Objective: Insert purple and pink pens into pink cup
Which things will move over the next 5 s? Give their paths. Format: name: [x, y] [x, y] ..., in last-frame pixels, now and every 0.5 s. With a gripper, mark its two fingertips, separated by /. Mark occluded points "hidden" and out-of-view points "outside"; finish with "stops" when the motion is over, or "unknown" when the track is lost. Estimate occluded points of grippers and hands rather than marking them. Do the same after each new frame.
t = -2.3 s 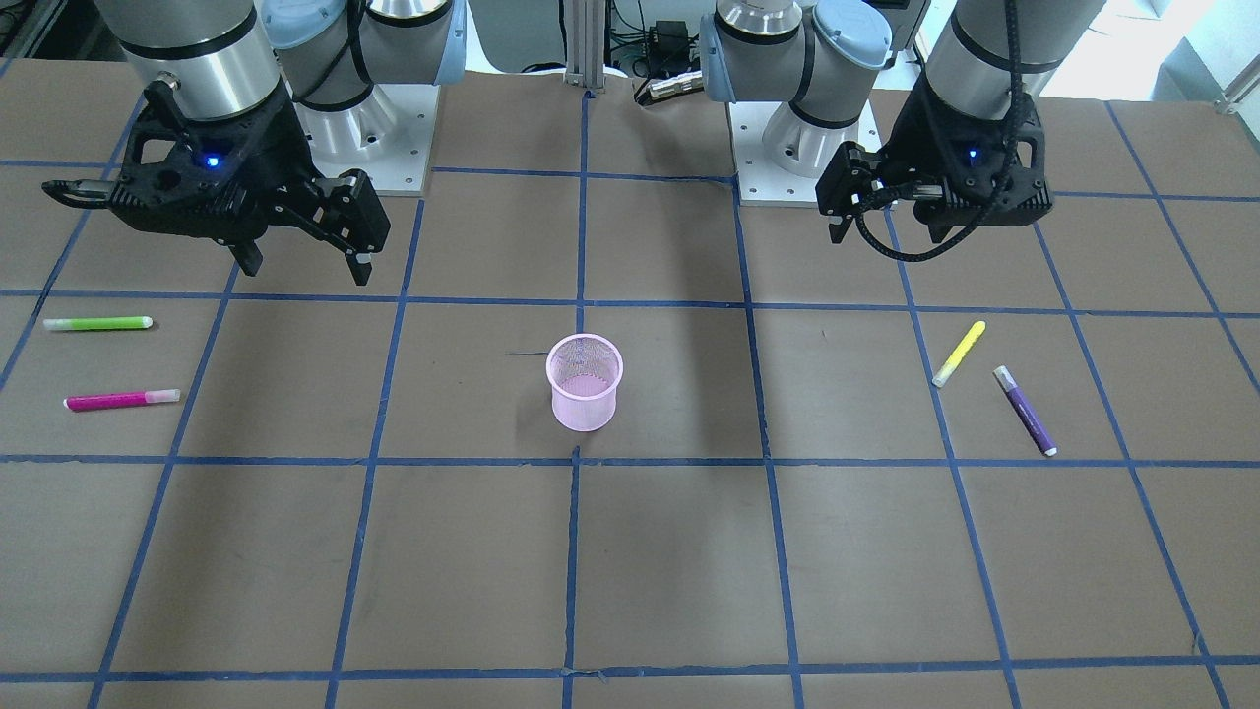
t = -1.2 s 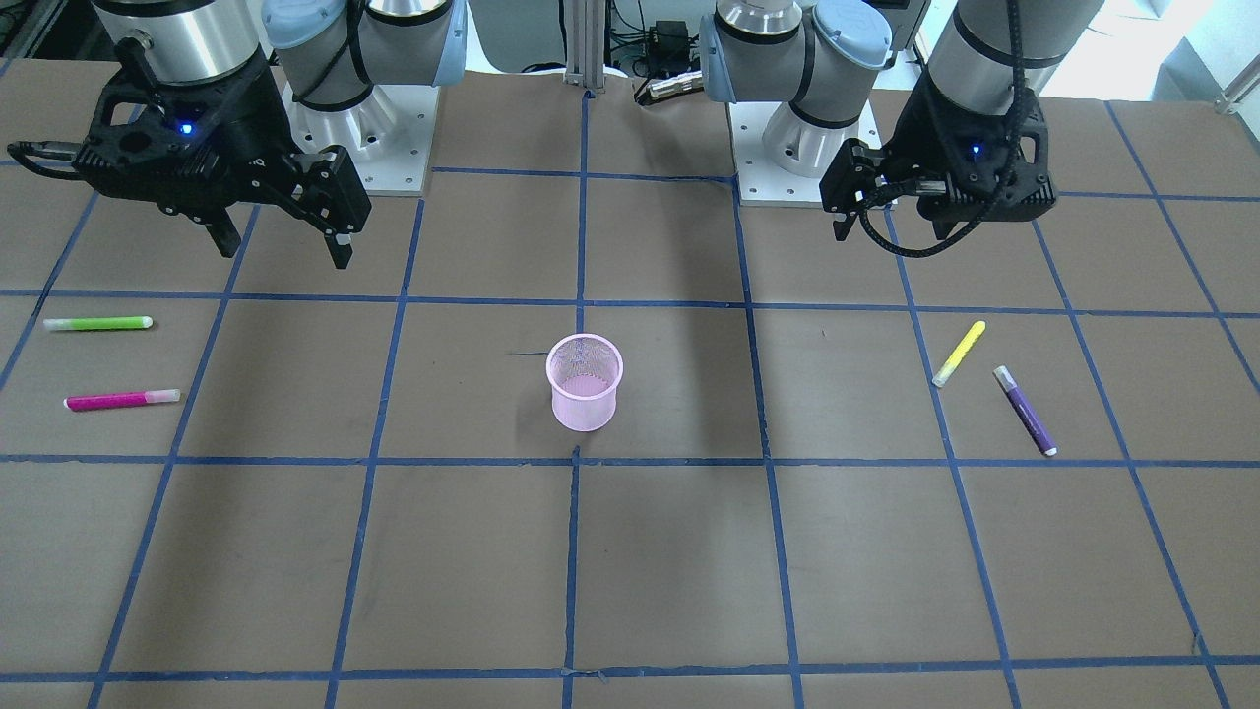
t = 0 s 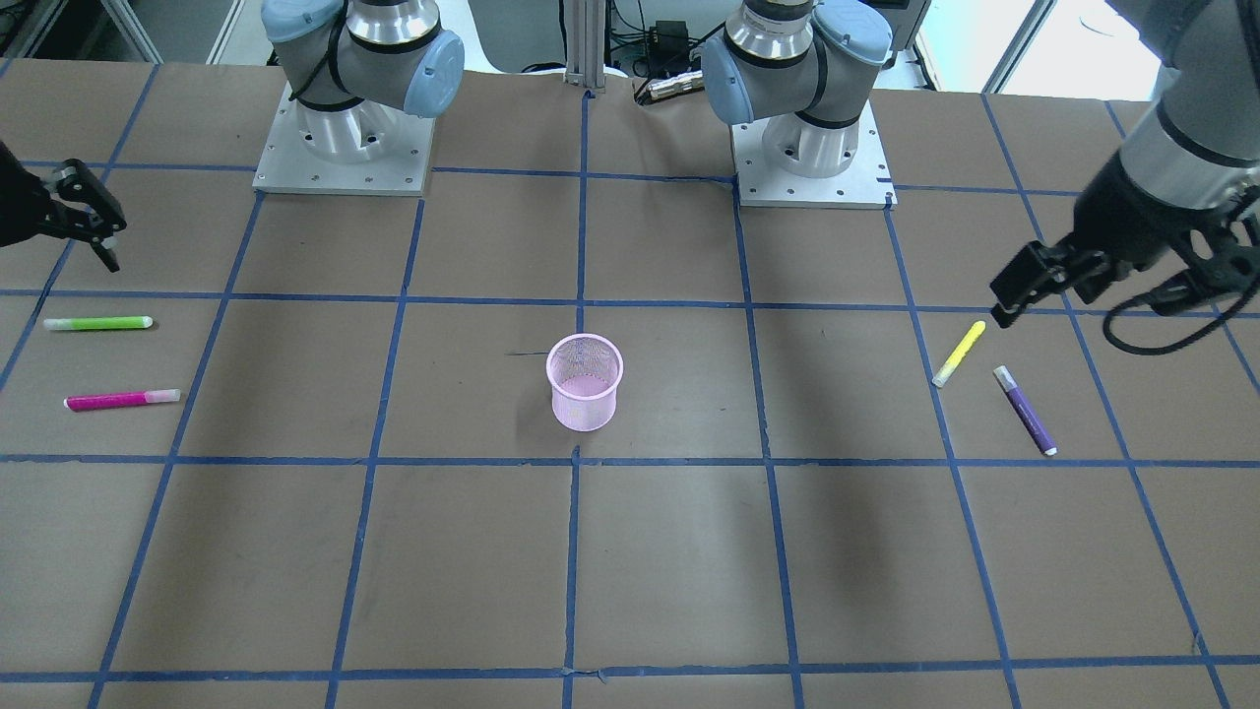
pink pen: [122, 400] [122, 400] [122, 400] [122, 400] [122, 400] [122, 400] [120, 405] [115, 403] [106, 392] [124, 379] [267, 364]
purple pen: [1024, 410] [1024, 410] [1024, 410] [1024, 410] [1024, 410] [1024, 410] [1024, 410] [1023, 410] [1021, 410] [1025, 410] [1056, 409]
robot's left gripper: [1071, 298]/[994, 318] [1158, 347]/[1094, 370] [1130, 389]/[1070, 409] [1103, 419]/[1048, 438] [1089, 432]/[1036, 451] [1076, 434]/[1024, 452] [1071, 435]/[1022, 452] [1055, 441]/[1029, 450] [1050, 443]/[1029, 451] [1042, 443]/[1033, 446] [1084, 446]/[1074, 450]
robot's right gripper: [113, 268]/[1, 302] [70, 292]/outside [51, 331]/outside [81, 360]/[48, 426] [88, 388]/[67, 447] [98, 391]/[83, 443] [96, 401]/[86, 434] [82, 406]/[79, 418] [21, 389]/[15, 403] [47, 371]/[42, 386] [213, 354]/[210, 370]

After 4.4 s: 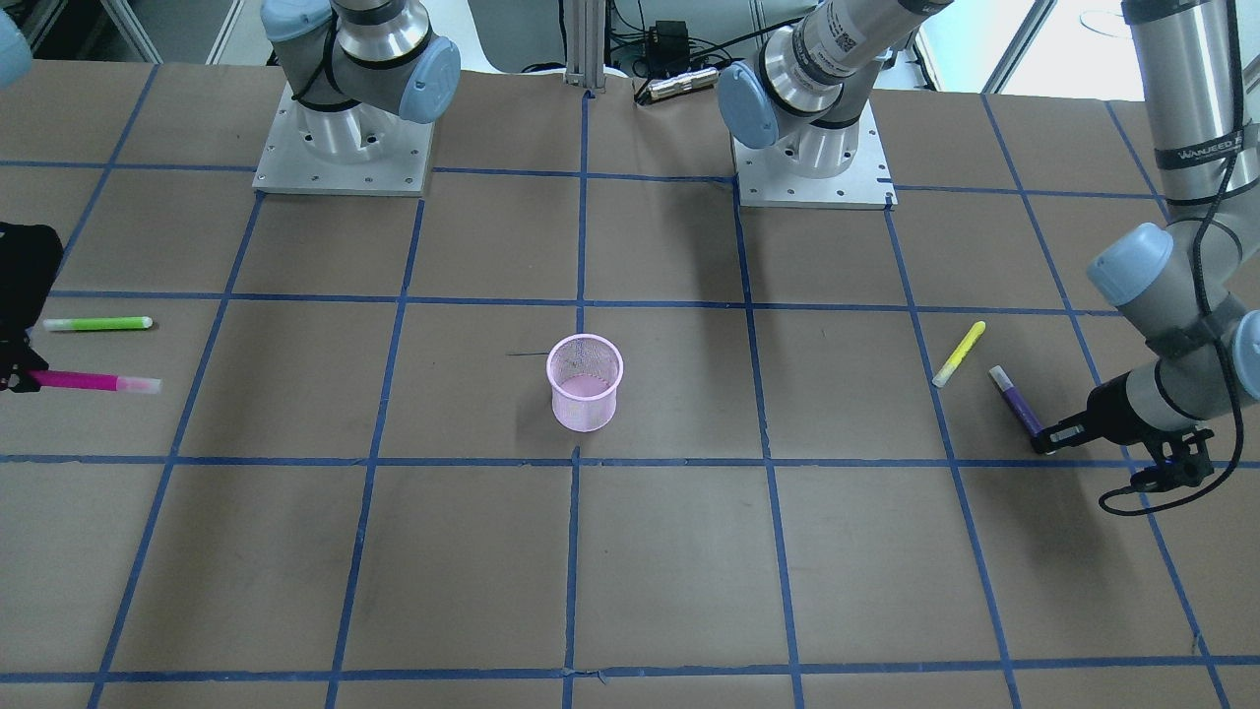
pink pen: [98, 382] [245, 366] [357, 358] [466, 351] [537, 351] [556, 363] [570, 373] stops
purple pen: [1020, 410] [1052, 410] [1069, 401] [1084, 392] [1067, 390] [1005, 398] [984, 410] [893, 412] [766, 410] [656, 405] [623, 388]
robot's left gripper: [1043, 443]/[1033, 447] [1071, 445]/[1061, 449] [1131, 441]/[1120, 445] [1150, 431]/[1138, 435] [1089, 430]/[1076, 436] [1044, 436]/[1031, 441] [1029, 442]/[1017, 449] [941, 459]/[929, 467] [759, 447]/[745, 454] [674, 443]/[659, 449] [636, 421]/[622, 426]
robot's right gripper: [36, 372]/[30, 387] [177, 359]/[175, 375] [367, 340]/[364, 355] [460, 324]/[457, 337] [516, 330]/[514, 341] [529, 339]/[527, 351] [528, 332]/[524, 362] [463, 303]/[434, 365] [348, 276]/[281, 335] [340, 279]/[233, 305] [365, 281]/[261, 282]

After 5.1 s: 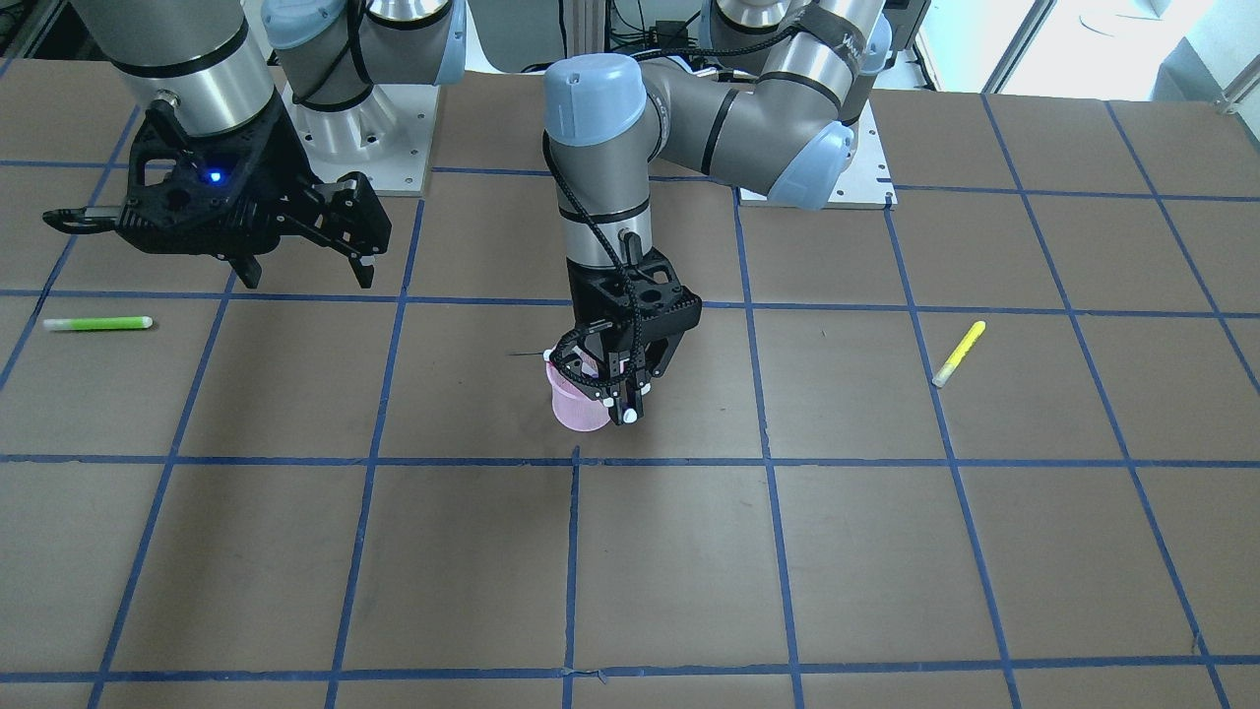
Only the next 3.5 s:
purple pen: [616, 384] [613, 380] [609, 377] [604, 375] [591, 379] stops
robot's left gripper: [633, 416]/[619, 422] [625, 403]/[611, 408] [626, 400]/[612, 405] [621, 395]/[607, 399] [622, 387]/[592, 397] [643, 374]/[570, 397] [729, 389]/[648, 412] [845, 383]/[756, 391]

